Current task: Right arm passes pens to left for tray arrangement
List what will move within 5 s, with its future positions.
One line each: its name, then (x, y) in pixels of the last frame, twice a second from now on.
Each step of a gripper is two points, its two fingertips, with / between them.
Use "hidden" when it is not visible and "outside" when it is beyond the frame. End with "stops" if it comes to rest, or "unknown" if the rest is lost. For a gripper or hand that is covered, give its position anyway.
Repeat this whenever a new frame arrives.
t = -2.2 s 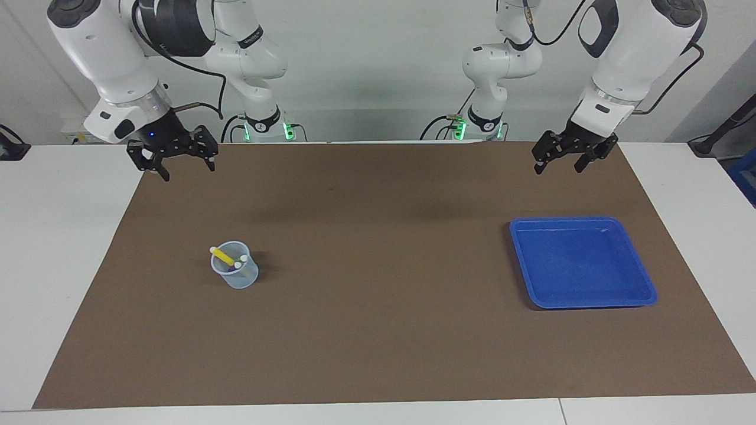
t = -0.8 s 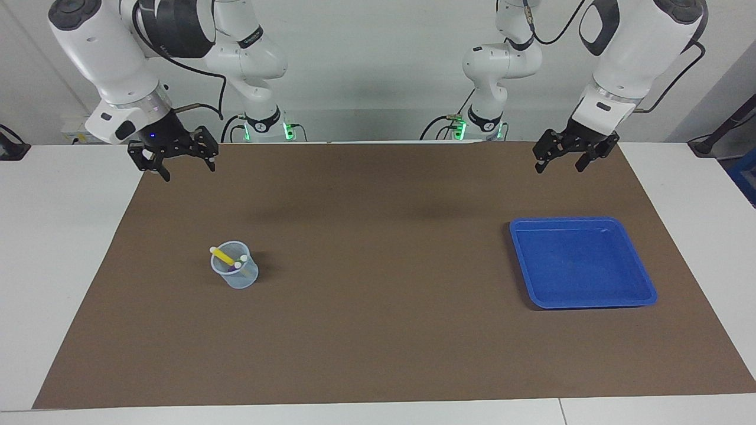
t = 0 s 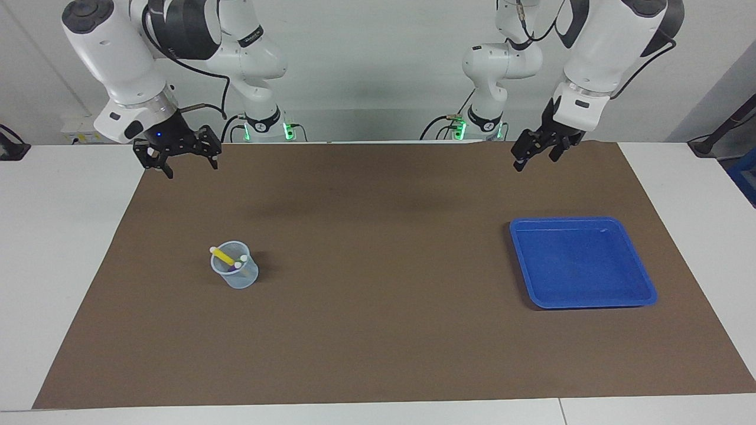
robot's left gripper: (520, 168)/(553, 159) (489, 177)/(507, 159) (470, 192)/(474, 171) (463, 202)/(459, 179) (444, 205)/(439, 182) (438, 206)/(434, 183) (428, 202)/(426, 180) (427, 202)/(426, 180) (420, 199)/(420, 177) stops
robot's right gripper: (173, 175)/(214, 167) (179, 206)/(221, 196) (209, 248)/(248, 236) (201, 263)/(242, 259) (211, 267)/(250, 267) (223, 272)/(244, 272) (231, 271)/(248, 271) (232, 269)/(247, 270) (234, 269)/(244, 270) (233, 268)/(240, 269) (225, 255)/(231, 255)

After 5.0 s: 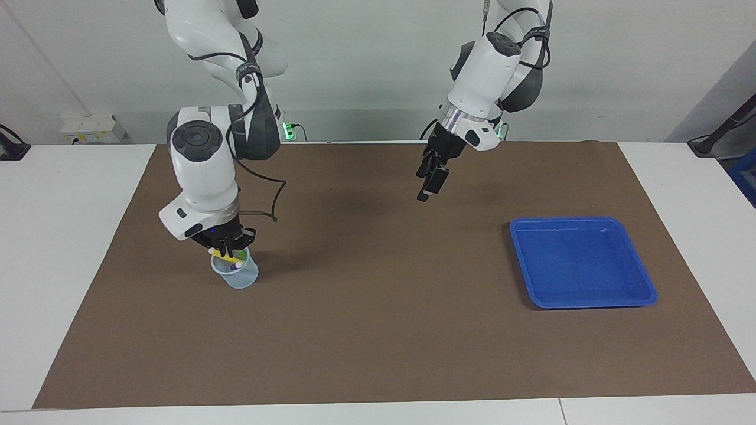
robot's right gripper: (224, 254)/(231, 255) (223, 247)/(230, 248) (230, 260)/(246, 260) (232, 262)/(247, 262) (228, 263)/(242, 263) (228, 264)/(243, 264) stops

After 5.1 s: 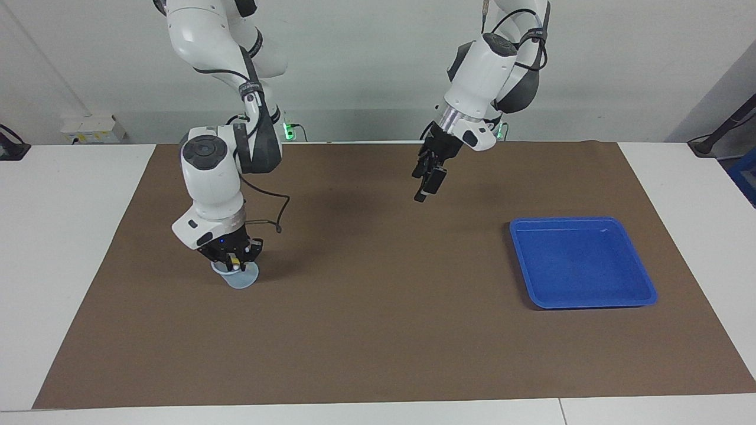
purple pen: hidden hidden (232, 262) (224, 227) (221, 193) (266, 194) (344, 204) (353, 204) (354, 204) (355, 205) (357, 212)
robot's left gripper: (419, 201)/(415, 179) (419, 201)/(415, 179) (419, 201)/(415, 179) (415, 199)/(412, 177) (410, 197)/(408, 176) (398, 191)/(391, 169) (382, 188)/(364, 165) (382, 201)/(358, 178) (378, 221)/(352, 197) (377, 230)/(353, 208) (367, 228)/(353, 214)
robot's right gripper: (231, 269)/(242, 269) (232, 269)/(240, 269) (227, 263)/(235, 263) (209, 228)/(217, 228) (221, 190)/(229, 189) (276, 198)/(283, 198) (340, 204)/(346, 204) stops

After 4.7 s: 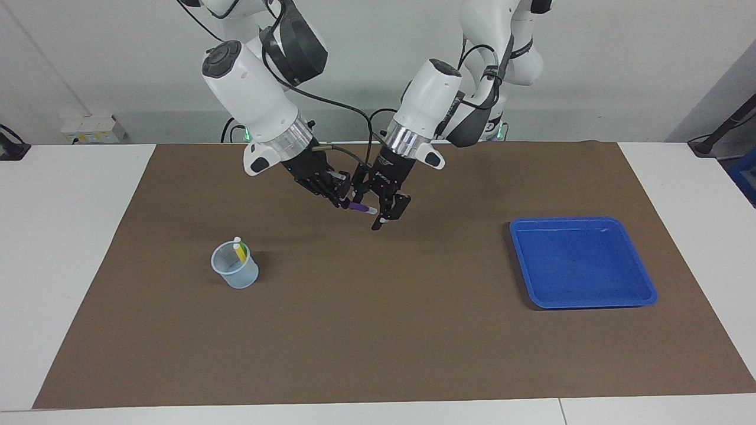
purple pen: (356, 205) (358, 217) (358, 217) (365, 221) (392, 229) (438, 238) (490, 240) (517, 241) (553, 249) (549, 260) (545, 263)
robot's left gripper: (373, 230)/(353, 211) (359, 224)/(353, 218) (358, 223)/(354, 219) (363, 226)/(360, 222) (390, 238)/(389, 234) (440, 247)/(441, 242) (489, 245)/(493, 242) (531, 244)/(537, 243) (554, 251)/(560, 251) (547, 264)/(553, 264) (544, 264)/(551, 264)
robot's right gripper: (340, 205)/(346, 206) (341, 206)/(347, 206) (340, 206)/(348, 207) (309, 207)/(341, 209) (244, 221)/(281, 216) (217, 226)/(256, 222) (211, 243)/(248, 237) (222, 252)/(251, 247) (229, 255)/(247, 252) (231, 255)/(246, 252) (236, 254)/(242, 253)

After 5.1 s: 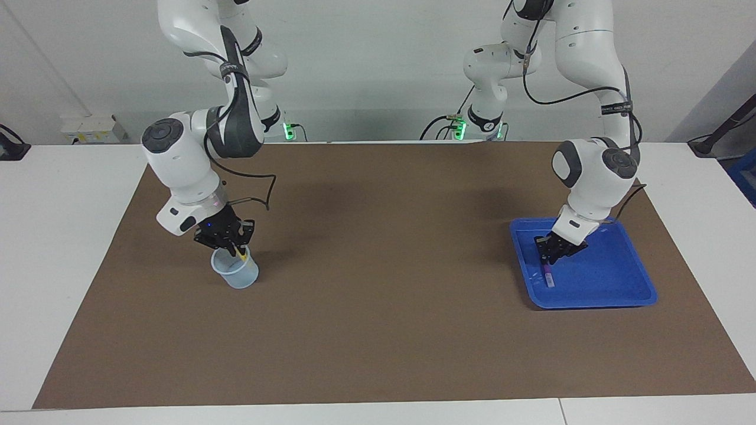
purple pen: (545, 263) (555, 264) (563, 264) (573, 266) stops
yellow pen: (241, 256) (241, 251) (232, 224) (253, 193) (315, 182) (342, 182) (361, 183) (379, 184) stops
green pen: hidden (243, 252) (237, 254) (231, 265) stops
robot's left gripper: (544, 264)/(552, 264) (542, 262)/(554, 262) (549, 258)/(560, 257) (517, 259)/(527, 253) (479, 255)/(487, 244) (441, 240)/(443, 222) (411, 222)/(409, 197) (396, 208)/(390, 182) (385, 202)/(377, 176) (383, 199)/(377, 181) (378, 192)/(377, 189)
robot's right gripper: (236, 254)/(242, 253) (233, 248)/(240, 247) (218, 205)/(226, 204) (250, 183)/(257, 181) (304, 177)/(310, 176) (347, 176)/(351, 177) (361, 178)/(365, 179) stops

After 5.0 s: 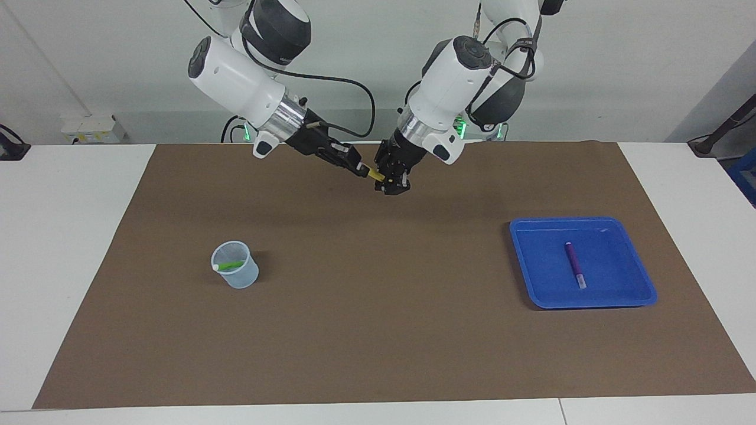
yellow pen: (380, 178) (380, 178) (381, 178) (382, 176) (384, 176) (384, 177) (383, 178) (383, 178) (394, 182) (425, 185) (477, 195)
robot's left gripper: (378, 192)/(377, 189) (379, 192)/(378, 189) (378, 192)/(377, 189) (379, 191)/(378, 188) (387, 192)/(383, 176) (390, 192)/(385, 175) (386, 184)/(384, 178) (386, 184)/(384, 179) (392, 188)/(391, 182) (428, 191)/(429, 186) (478, 202)/(481, 197)
robot's right gripper: (362, 173)/(367, 174) (363, 173)/(367, 174) (363, 173)/(368, 173) (364, 172)/(368, 172) (365, 171)/(369, 172) (365, 172)/(369, 172) (363, 174)/(368, 175) (363, 174)/(368, 174) (354, 173)/(370, 175) (310, 186)/(332, 185) (238, 213)/(266, 206)

